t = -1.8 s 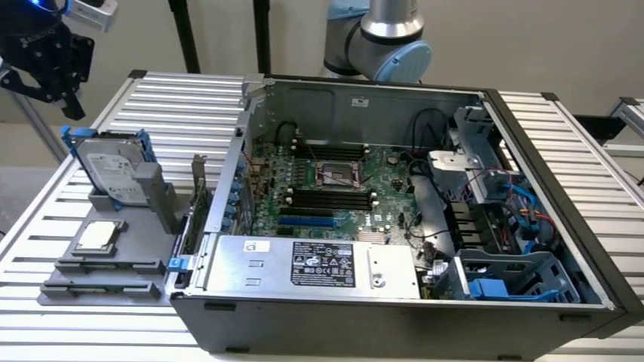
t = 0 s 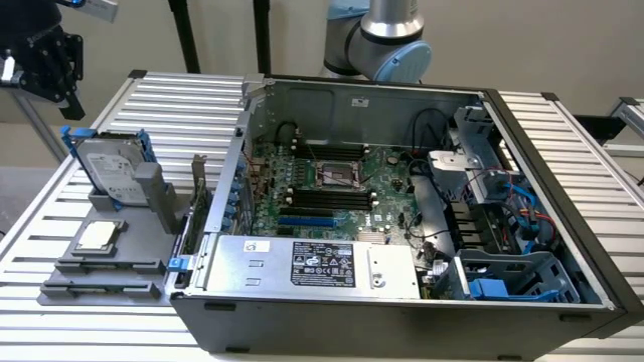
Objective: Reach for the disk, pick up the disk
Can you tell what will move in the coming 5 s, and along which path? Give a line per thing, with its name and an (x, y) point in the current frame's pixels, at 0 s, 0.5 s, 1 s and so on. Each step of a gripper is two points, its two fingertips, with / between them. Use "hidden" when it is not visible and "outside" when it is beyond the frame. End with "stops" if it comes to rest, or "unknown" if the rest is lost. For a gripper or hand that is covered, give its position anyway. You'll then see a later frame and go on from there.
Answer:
gripper: (76, 117)/(76, 117) (76, 117)/(76, 117) (78, 115)/(75, 119) (81, 111)/(71, 122) (82, 109)/(70, 124) (82, 109)/(70, 124) (82, 109)/(69, 124) (85, 110)/(70, 128) (88, 115)/(73, 133) (90, 121)/(76, 139) (93, 127)/(79, 145)

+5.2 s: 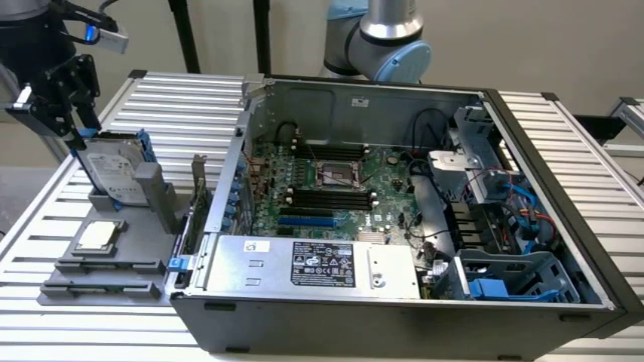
gripper: (94, 129)/(80, 147) (96, 134)/(83, 152) (99, 138)/(86, 157) (99, 141)/(86, 159) stops

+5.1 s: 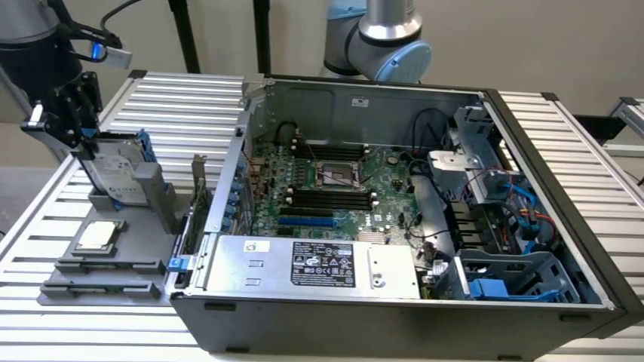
hard disk in blue caddy: (119, 170) (119, 170) (119, 170) (119, 170) (119, 170) (119, 170) (118, 169) (116, 165) (114, 158) (112, 147) (109, 135)
gripper: (98, 144)/(89, 158) (98, 144)/(89, 158) (97, 146)/(90, 156) (97, 146)/(90, 156) (97, 146)/(90, 156) (97, 146)/(90, 156) (96, 145)/(89, 155) (94, 141)/(87, 151) (90, 133)/(83, 143) (86, 120)/(78, 130) (81, 107)/(74, 117)

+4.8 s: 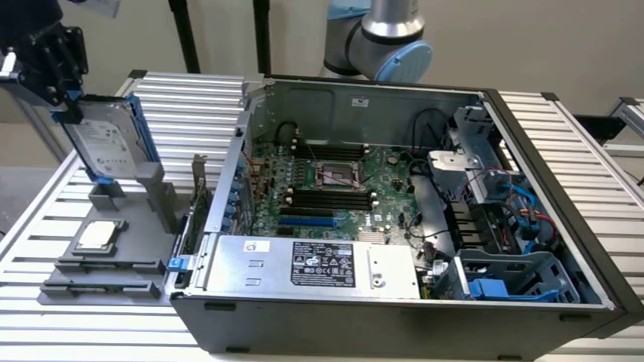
hard disk in blue caddy: (110, 140) (108, 127) (110, 114) (116, 102) (124, 86) (136, 72) (149, 58) (166, 45) (184, 41) (202, 40) (218, 46)
gripper: (83, 112)/(75, 122) (79, 99)/(71, 109) (80, 84)/(71, 94) (87, 69)/(78, 78) (97, 52)/(89, 62) (108, 35)/(99, 44) (119, 17)/(111, 26) outside/(125, 7) outside outside outside/(180, 2)

